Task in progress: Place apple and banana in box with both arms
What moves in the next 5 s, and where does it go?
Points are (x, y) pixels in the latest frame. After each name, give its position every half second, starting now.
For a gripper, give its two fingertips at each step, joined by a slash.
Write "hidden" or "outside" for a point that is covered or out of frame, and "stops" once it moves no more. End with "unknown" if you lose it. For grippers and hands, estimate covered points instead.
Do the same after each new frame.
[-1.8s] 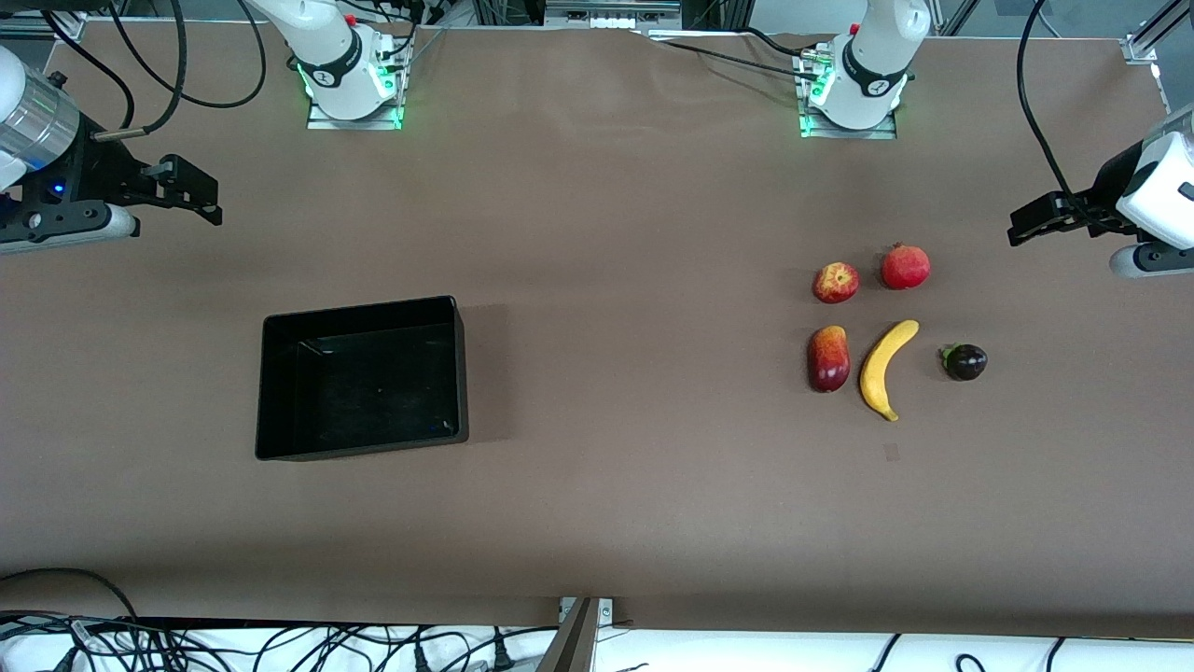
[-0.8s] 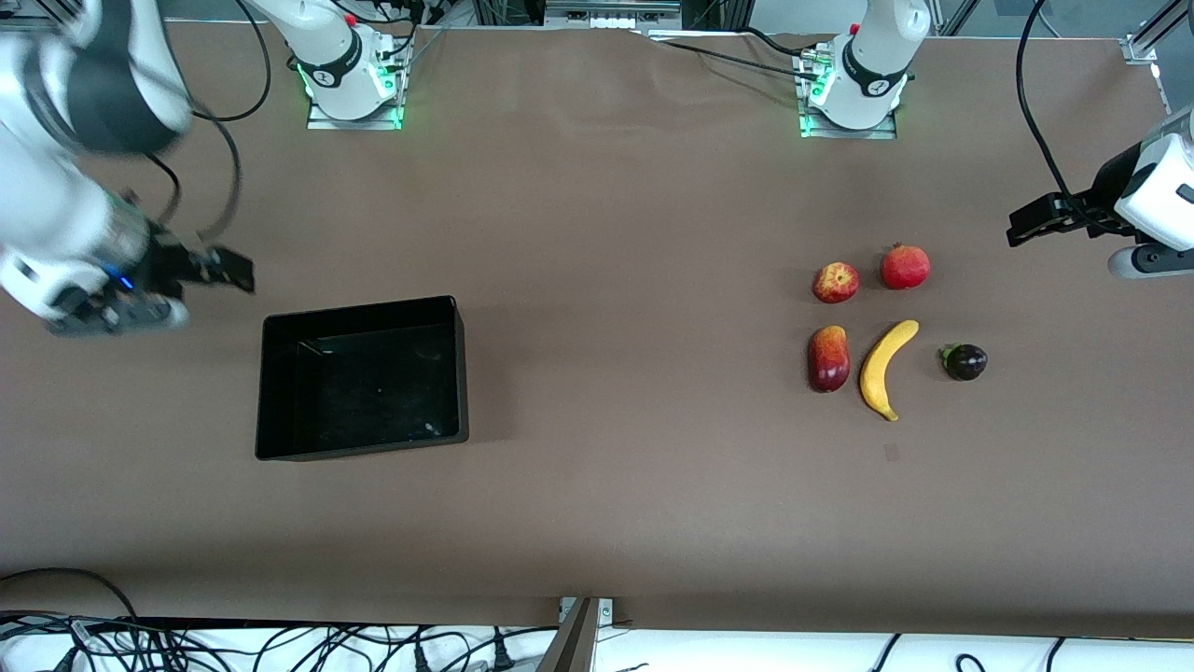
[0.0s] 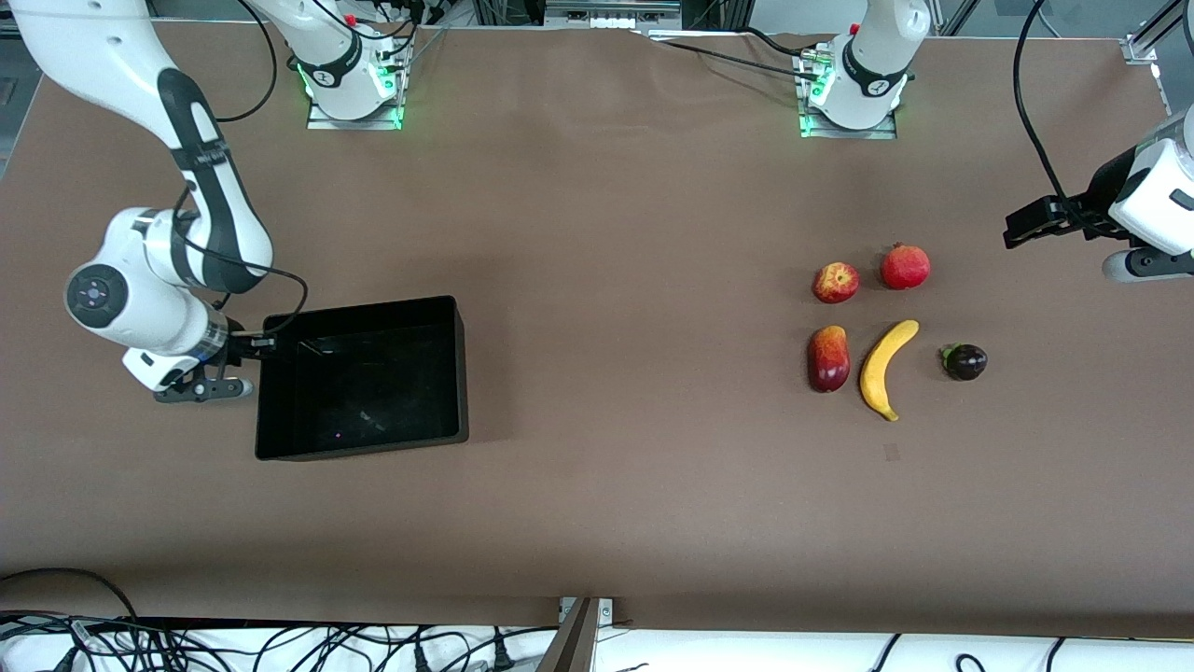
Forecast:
black box: (362, 377) (396, 378) (436, 377) (587, 355) (673, 347) (689, 348) stops
red-yellow apple: (836, 282) (836, 282) (836, 282) (836, 282) (836, 282) (836, 282) (836, 282) (836, 282) (836, 282) (845, 287) (858, 291)
robot's left gripper: (1008, 242)/(1081, 234) (1006, 242)/(1078, 235) (1005, 242)/(1078, 235) (1004, 243)/(1076, 236) (994, 248)/(1066, 241) (923, 254)/(987, 253) (852, 267)/(905, 270) (822, 276)/(870, 279) (807, 281)/(854, 283) (824, 286)/(855, 288) (839, 291)/(871, 294)
robot's right gripper: (238, 360)/(284, 356) (268, 369)/(275, 369) (335, 377)/(337, 377) (481, 350)/(484, 349) (585, 329)/(588, 329) (593, 329)/(596, 329) (575, 344)/(601, 345) (416, 340)/(479, 344) (211, 255)/(280, 255) (176, 219)/(247, 217) (167, 228)/(240, 226)

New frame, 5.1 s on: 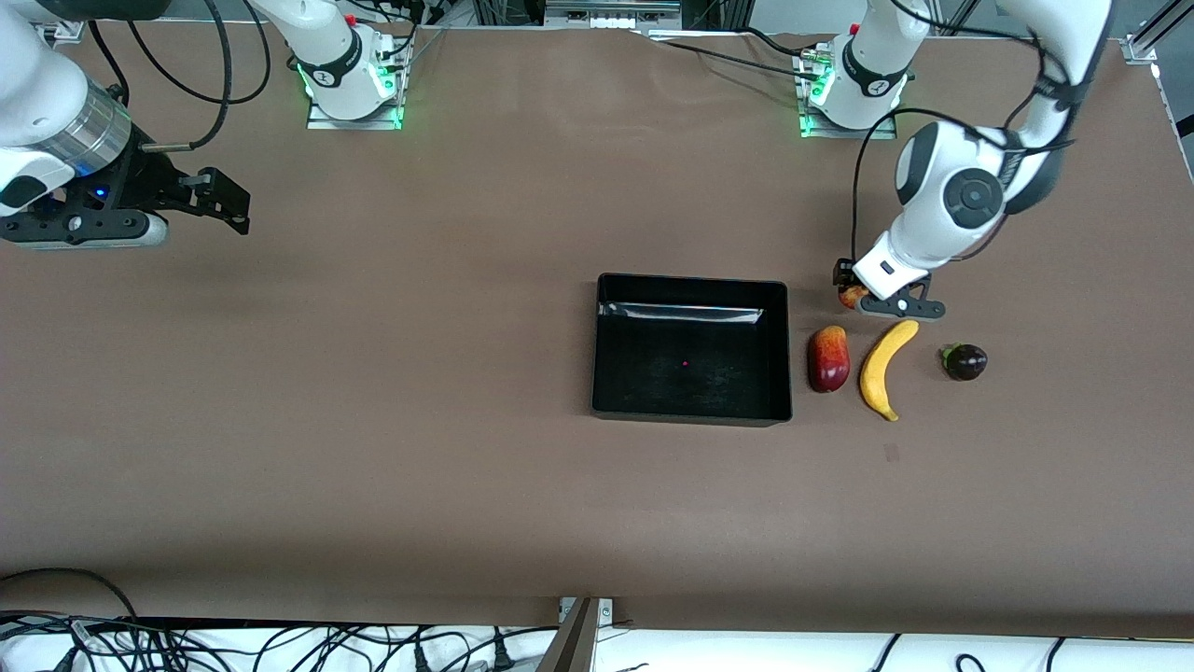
red-yellow apple: (860, 291) hidden hidden (731, 319) (731, 319) (731, 319) (731, 319) (731, 319) hidden (731, 319) (731, 319)
yellow banana: (882, 368) (882, 368) (882, 368) (882, 368) (882, 368) (882, 368) (879, 368) (868, 371) (758, 356) (670, 351) (647, 353)
robot's left gripper: (841, 289)/(875, 292) (796, 288)/(835, 284) (716, 322)/(749, 316) (710, 332)/(757, 320) (842, 355)/(899, 353) (869, 357)/(917, 376) (874, 349)/(896, 359) (906, 351)/(926, 359) (732, 331)/(753, 335) (637, 338)/(656, 339) (623, 341)/(645, 343)

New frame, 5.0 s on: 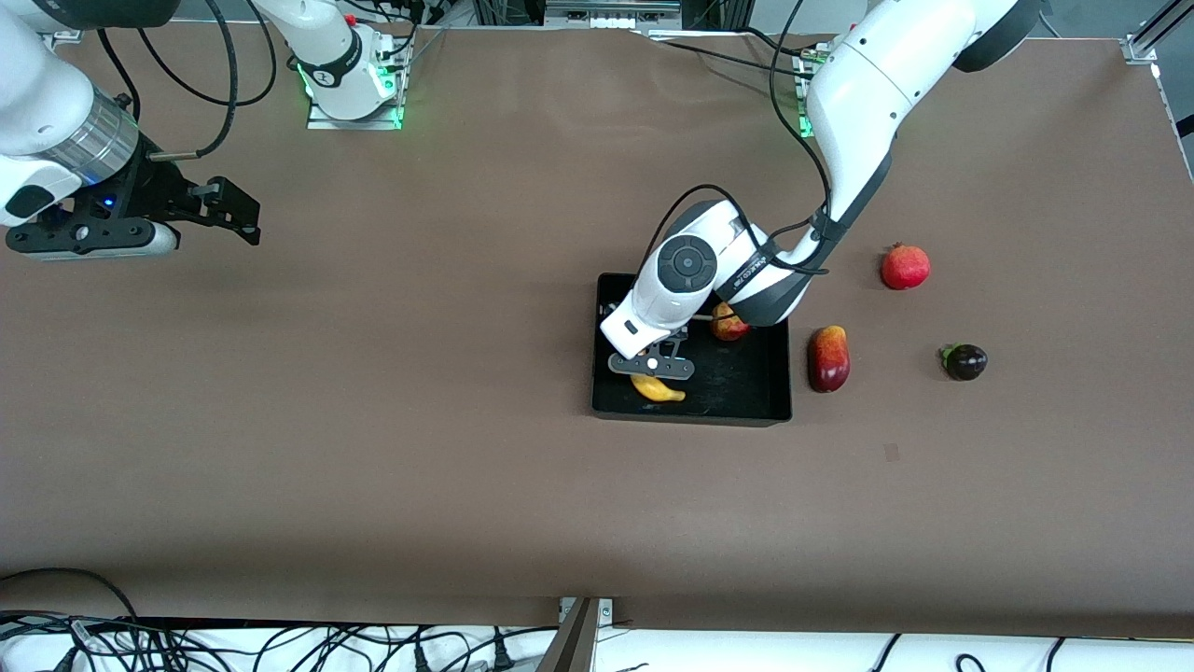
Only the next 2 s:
robot's left gripper: (623, 341)/(645, 343) (689, 353)/(743, 348) (852, 375)/(913, 366) (916, 296)/(988, 298) (958, 275)/(1032, 277)

